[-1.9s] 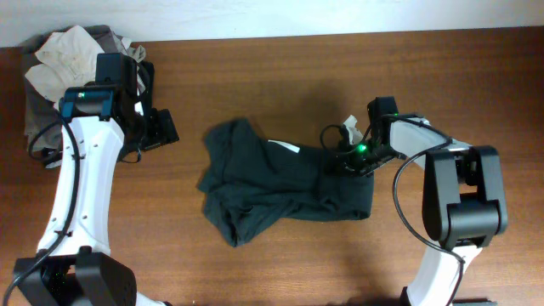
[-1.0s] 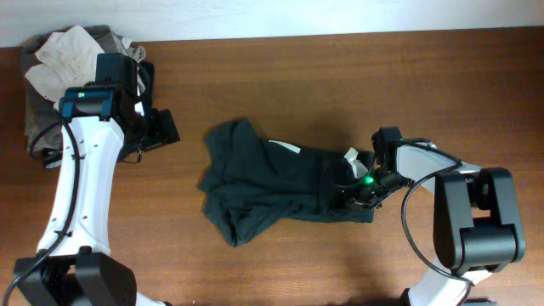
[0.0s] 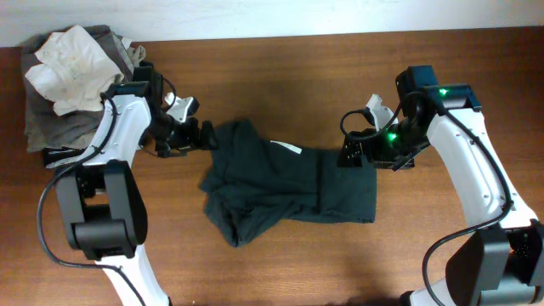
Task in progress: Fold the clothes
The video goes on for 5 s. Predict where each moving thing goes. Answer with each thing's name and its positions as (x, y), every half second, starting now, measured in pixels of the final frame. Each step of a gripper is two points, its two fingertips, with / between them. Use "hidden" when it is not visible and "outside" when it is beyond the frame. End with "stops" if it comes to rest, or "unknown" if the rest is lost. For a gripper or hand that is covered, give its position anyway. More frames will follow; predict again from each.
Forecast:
dark Nike T-shirt: (279, 183) (280, 183) (284, 184) (277, 182) (249, 176) (233, 172) (256, 175) (278, 178) stops
robot's left gripper: (188, 153)/(219, 147) (194, 172)/(223, 166) (231, 180)/(256, 176) (246, 181)/(246, 181) (198, 175)/(198, 175) (203, 146)/(203, 146) (280, 165)/(280, 165) (295, 167)/(296, 168) (310, 171)/(319, 175) (237, 108)/(263, 113) (231, 166)/(254, 165)
robot's right gripper: (339, 164)/(373, 165) (339, 162)/(373, 164) (339, 162)/(373, 163) (339, 163)/(373, 165) (339, 164)/(373, 166) (335, 162)/(368, 162) (334, 182)/(362, 186) (330, 186)/(352, 192) (326, 187)/(347, 192) (338, 180)/(362, 191) (350, 179)/(375, 192)

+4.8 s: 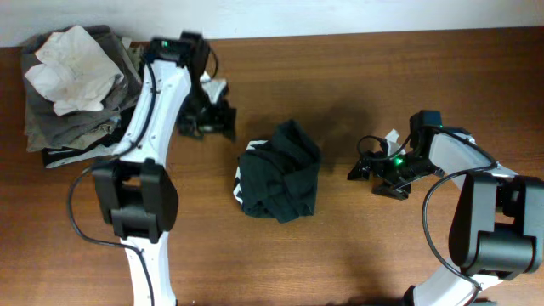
dark Nike T-shirt: (280, 175) (280, 175) (282, 176) (290, 185) (296, 190) (296, 189) (296, 189) (296, 188) (298, 185) (303, 180) (305, 177)
robot's left gripper: (204, 133)/(234, 133) (243, 165)/(261, 166) (279, 176)/(279, 176) (320, 199)/(322, 201) (322, 175)/(337, 191) (180, 120)/(216, 112) (182, 155)/(217, 145) stops
robot's right gripper: (350, 178)/(375, 192) (350, 179)/(375, 192) (350, 179)/(375, 192) (350, 178)/(375, 191) (356, 168)/(382, 180) (311, 128)/(345, 122) (268, 162)/(303, 145) (274, 156)/(281, 152) (313, 109)/(313, 109) (343, 113)/(367, 113) (325, 152)/(348, 150)

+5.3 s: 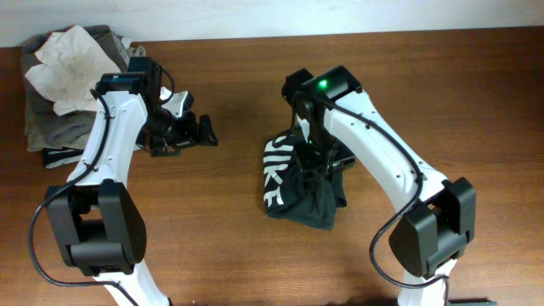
dark Nike T-shirt: (304, 178) (304, 178) (318, 178) (328, 180) (335, 184) (337, 184) (339, 182) (354, 178) stops
robot's right gripper: (310, 179)/(333, 172) (318, 186)/(319, 186) (357, 182)/(357, 182) (375, 194)/(377, 194) (382, 185)/(417, 192) (344, 173)/(344, 173) (312, 177)/(313, 177) (345, 158)/(345, 158) (351, 163)/(351, 163) (336, 205)/(336, 205) (354, 139)/(382, 145)

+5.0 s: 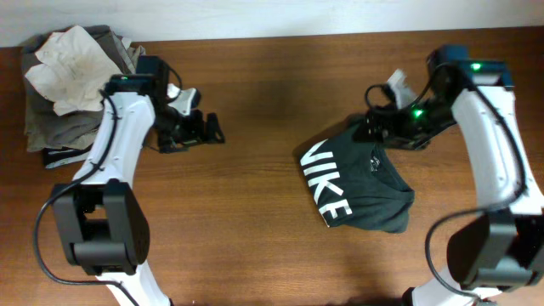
dark Nike T-shirt: (357, 180) (357, 180) (359, 180) (365, 179) (357, 169) (297, 132) (236, 105) (178, 80) (135, 64) (104, 49) (89, 61)
robot's left gripper: (189, 148)/(224, 140) (273, 164)/(300, 163) (302, 185)/(330, 177) (325, 188)/(350, 175) (329, 171)/(331, 171) (268, 130)/(270, 130) (202, 107)/(204, 107) (160, 57)/(162, 58) (89, 35)/(91, 35) (69, 33)/(71, 33) (34, 76)/(61, 67)
robot's right gripper: (354, 139)/(382, 145) (369, 131)/(408, 140) (373, 132)/(412, 140) (373, 133)/(412, 141) (378, 137)/(420, 145) (380, 139)/(422, 146) (380, 140)/(422, 148) (381, 141)/(423, 148) (381, 146)/(423, 153) (381, 149)/(424, 157) (382, 154)/(425, 162)

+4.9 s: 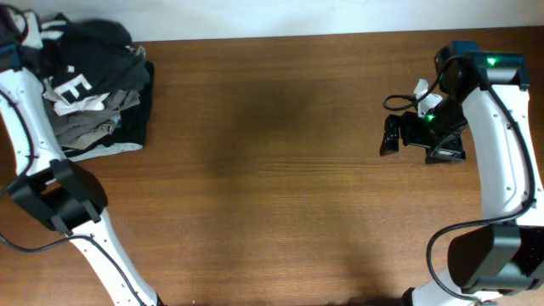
dark Nike T-shirt: (92, 60) (79, 62) (75, 63) (73, 62) (74, 62) stops
robot's left gripper: (49, 63)/(56, 61) (21, 88)/(55, 71) (6, 31)/(6, 31) (48, 68)/(48, 68) (39, 27)/(39, 27) (83, 52)/(84, 52) (82, 48)/(84, 47) (101, 54)/(102, 54) (103, 68)/(105, 67) (58, 42)/(104, 29) (99, 86)/(146, 74)
robot's right gripper: (382, 153)/(424, 161) (382, 154)/(425, 162) (382, 154)/(425, 162) (382, 155)/(425, 163) (382, 154)/(425, 164) (382, 154)/(425, 164) (382, 154)/(425, 164) (382, 154)/(425, 164) (382, 154)/(425, 164) (372, 156)/(415, 163) (399, 220)/(452, 210)

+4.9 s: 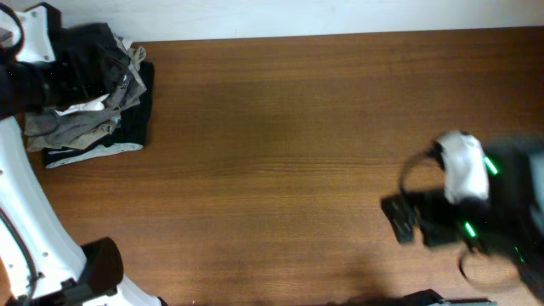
robot's left gripper: (78, 82)/(124, 66) (188, 124)/(233, 135) (195, 139)/(238, 150) (195, 139)/(238, 150) (195, 139)/(238, 150) (194, 140)/(238, 151) (194, 140)/(237, 151) (194, 140)/(237, 151) (194, 140)/(237, 151) (194, 142)/(237, 152) (195, 161)/(236, 176)
robot's right gripper: (380, 197)/(430, 189) (440, 268)/(498, 258) (443, 257)/(502, 253) (443, 257)/(502, 253) (437, 249)/(495, 247) (392, 179)/(443, 174) (385, 180)/(433, 174) (387, 185)/(432, 183) stops

